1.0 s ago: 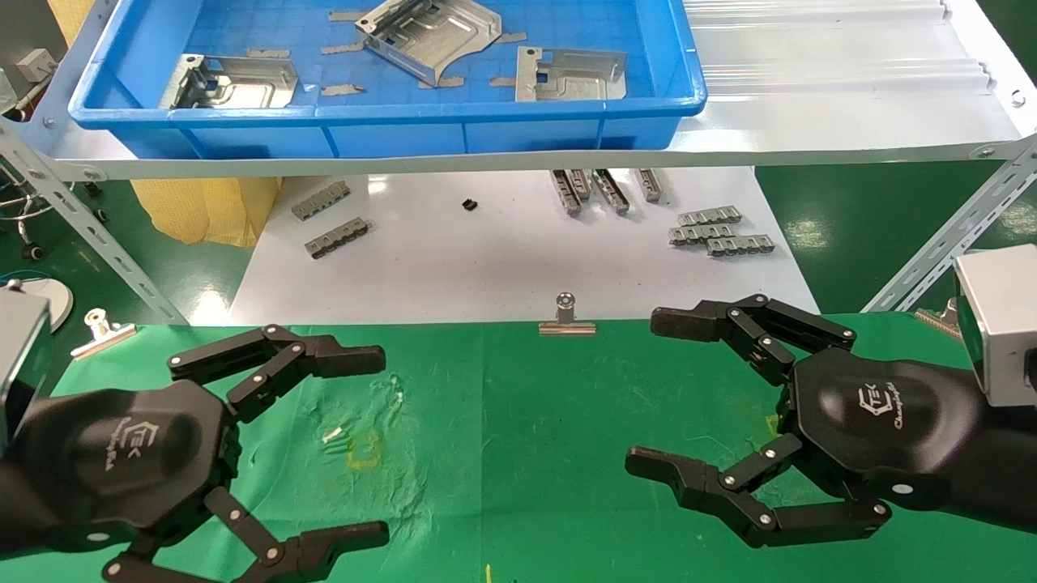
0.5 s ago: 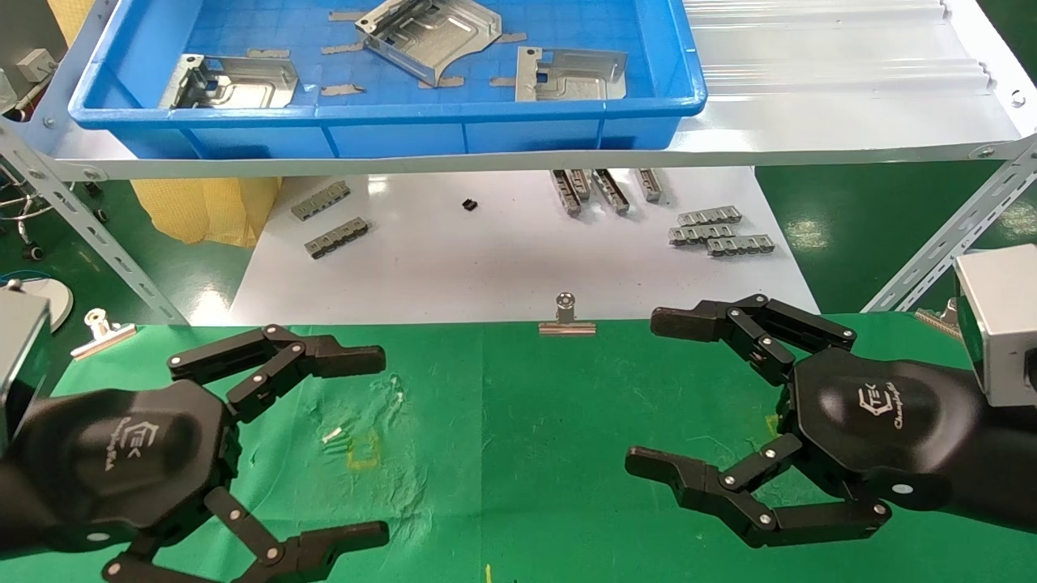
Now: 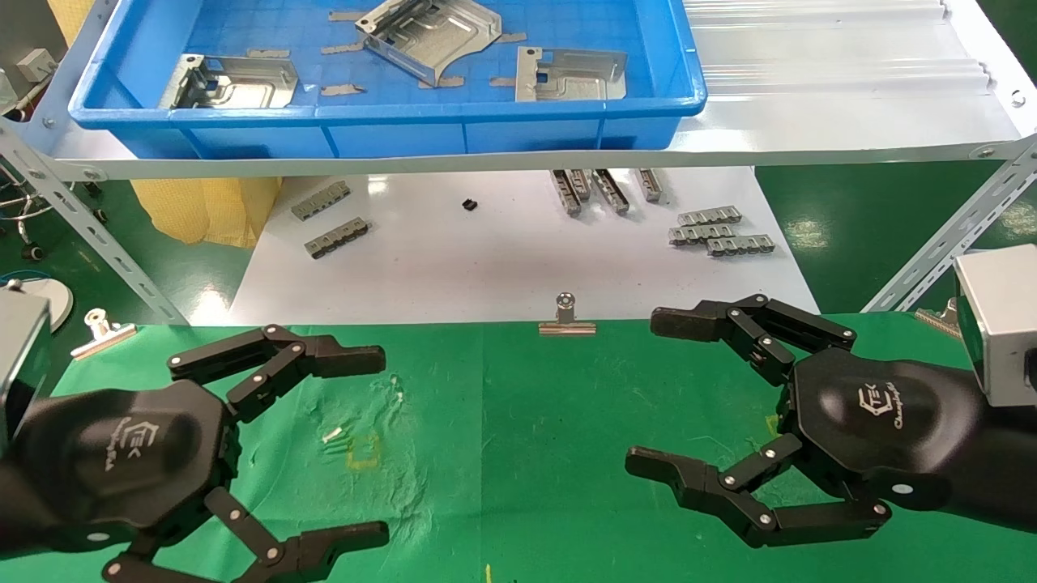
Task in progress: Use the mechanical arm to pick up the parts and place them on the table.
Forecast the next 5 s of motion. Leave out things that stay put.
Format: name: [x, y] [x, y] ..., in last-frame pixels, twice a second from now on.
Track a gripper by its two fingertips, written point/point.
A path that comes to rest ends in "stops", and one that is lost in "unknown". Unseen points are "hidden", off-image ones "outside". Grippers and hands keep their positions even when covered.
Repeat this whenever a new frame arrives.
large stamped metal plate: [429, 34] [429, 34] [429, 34] [429, 34] [429, 34] [429, 34] [430, 34] [432, 31] [437, 15] [442, 0] [468, 47]
robot's left gripper: [383, 511]/[379, 367] [383, 511]/[379, 367] [383, 511]/[379, 367] [383, 511]/[379, 367] [396, 323]/[375, 213] [414, 11]/outside [434, 1]/outside [424, 2]/outside [418, 0]/outside outside outside
robot's right gripper: [638, 453]/[651, 314] [635, 449]/[649, 316] [623, 426]/[635, 329] [615, 392]/[620, 353] [615, 377]/[616, 367] [615, 375]/[616, 368] [615, 375]/[616, 368] [615, 382]/[617, 362] [618, 410]/[627, 339] [632, 443]/[645, 319] [638, 453]/[651, 314]

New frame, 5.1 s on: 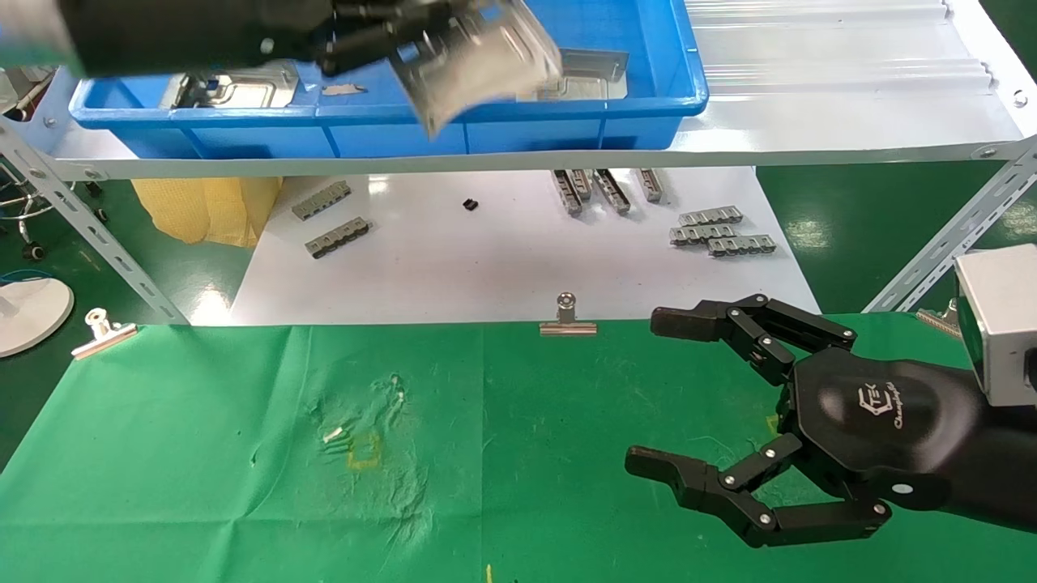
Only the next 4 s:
large stamped metal plate: [473, 57] [400, 225] [357, 434] [368, 437] stops
robot's left gripper: outside [395, 136]/[392, 121] [366, 368]/[366, 356] [373, 393]/[374, 381] [370, 401]/[368, 377] [349, 412]/[338, 364] [360, 413]/[344, 343] [371, 409]/[354, 327] [378, 423]/[363, 326]

